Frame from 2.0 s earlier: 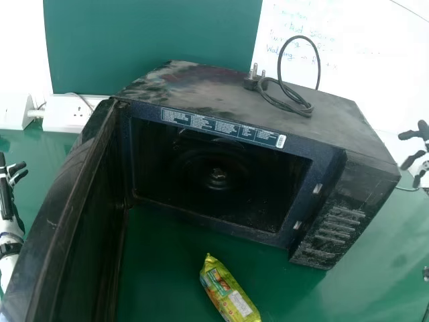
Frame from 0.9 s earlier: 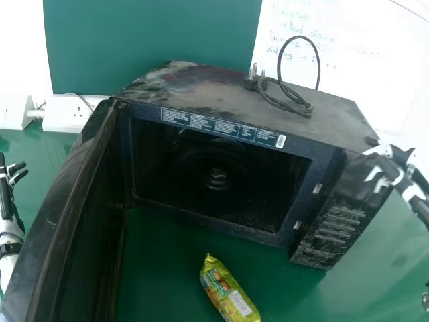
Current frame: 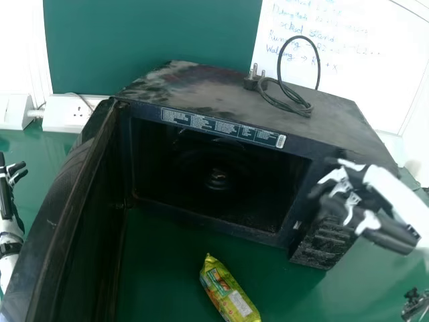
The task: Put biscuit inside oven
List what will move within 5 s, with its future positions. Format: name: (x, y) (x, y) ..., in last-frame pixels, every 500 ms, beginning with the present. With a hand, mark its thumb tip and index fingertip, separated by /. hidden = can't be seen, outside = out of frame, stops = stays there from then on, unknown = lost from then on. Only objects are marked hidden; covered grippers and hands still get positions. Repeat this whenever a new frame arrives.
right robot hand: (322, 200)/(309, 196) (290, 243)/(286, 211) (273, 254)/(283, 224) (256, 280)/(272, 242) (242, 299)/(262, 257) (234, 295)/(260, 255) (223, 298)/(253, 259) (208, 306)/(242, 266) (199, 308)/(235, 270) (196, 310)/(234, 276) (199, 309)/(237, 277)

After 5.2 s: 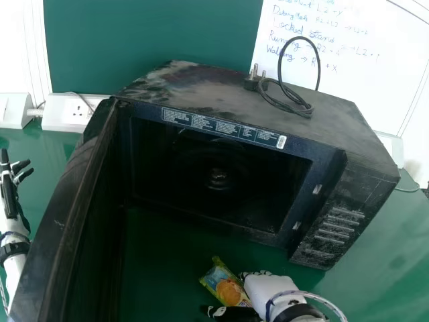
yellow-green biscuit packet: (233, 295) (233, 295) (234, 295) (235, 294) (235, 294) (236, 294) (238, 292) (240, 289) (240, 269) (235, 243) (228, 219)
right robot hand: (200, 309)/(239, 277) (203, 307)/(240, 275) (210, 305)/(243, 275) (221, 304)/(245, 276) (218, 309)/(246, 276) (214, 313)/(246, 276) (221, 306)/(247, 274) (228, 299)/(247, 273) (227, 280)/(247, 255) (222, 257)/(243, 230) (215, 234)/(237, 207)

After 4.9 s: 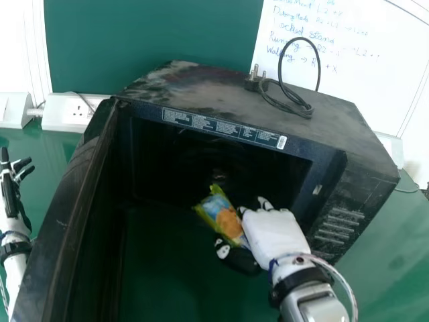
yellow-green biscuit packet: (230, 223) (219, 201) (206, 179) (202, 168) (198, 156) (201, 153) (203, 157) (200, 166) (198, 176) stops
left robot hand: (4, 148)/(30, 160) (5, 149)/(31, 160) (3, 150)/(30, 162) (4, 151)/(30, 163) (4, 153)/(30, 164) (4, 153)/(30, 164) (3, 153)/(29, 164) (3, 152)/(29, 163) (3, 152)/(30, 163) (8, 153)/(37, 162) (12, 153)/(44, 160)
right robot hand: (218, 238)/(239, 211) (204, 217)/(230, 191) (193, 195)/(219, 170) (189, 181)/(212, 157) (185, 167)/(206, 144) (188, 161)/(208, 139) (190, 161)/(208, 138) (184, 175)/(206, 146) (177, 199)/(205, 161) (197, 205)/(226, 156) (216, 211)/(247, 152)

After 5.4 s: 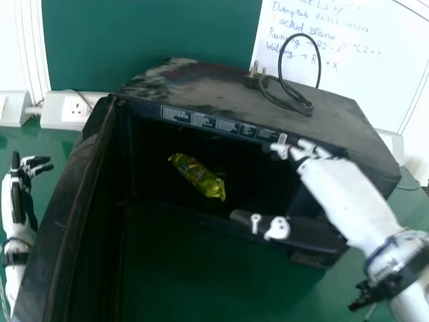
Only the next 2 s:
black microwave oven door: (75, 247) (94, 246) (113, 246) (170, 228) (212, 196)
left robot hand: (15, 153)/(50, 159) (38, 167)/(69, 167) (60, 180)/(89, 175) (89, 198)/(115, 190) (103, 208)/(129, 198)
right robot hand: (232, 215)/(263, 148) (297, 180)/(323, 139) (363, 145)/(382, 130) (392, 129)/(408, 127) (398, 125)/(410, 126)

